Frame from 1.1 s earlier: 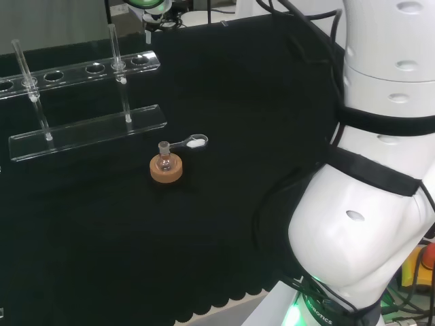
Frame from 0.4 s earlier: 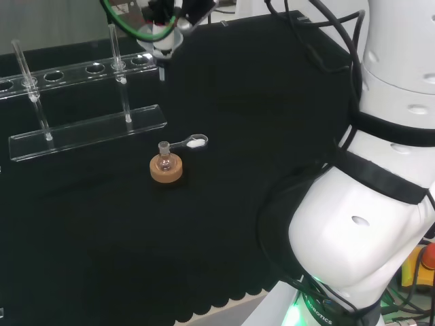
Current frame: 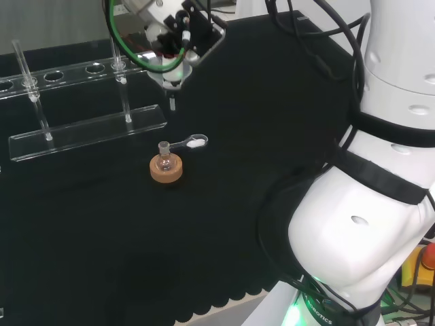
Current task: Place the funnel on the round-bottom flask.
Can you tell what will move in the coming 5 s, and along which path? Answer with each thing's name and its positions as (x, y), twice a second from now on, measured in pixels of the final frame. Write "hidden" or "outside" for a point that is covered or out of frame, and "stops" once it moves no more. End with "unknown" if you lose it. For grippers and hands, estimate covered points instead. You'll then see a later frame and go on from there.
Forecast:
translucent plastic funnel: (170, 79) (167, 98) (158, 112) (160, 113) (161, 115) (161, 116) (161, 116) (161, 116) (161, 116) (161, 118) (161, 120)
robot's hand: (169, 78) (165, 98) (156, 109) (154, 111) (158, 112) (157, 112) (158, 113) (157, 112) (158, 113) (158, 116) (158, 118)

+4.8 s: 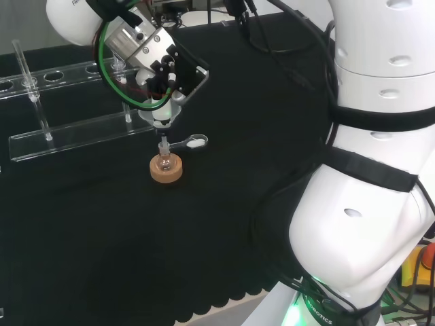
translucent plastic funnel: (161, 120) (160, 122) (160, 123) (160, 126) (162, 125) (163, 125) (162, 126) (160, 128) (162, 129) (161, 131) (160, 132)
robot's hand: (158, 117) (158, 119) (157, 120) (158, 123) (160, 123) (160, 124) (158, 125) (156, 126) (160, 127) (160, 118) (160, 110)

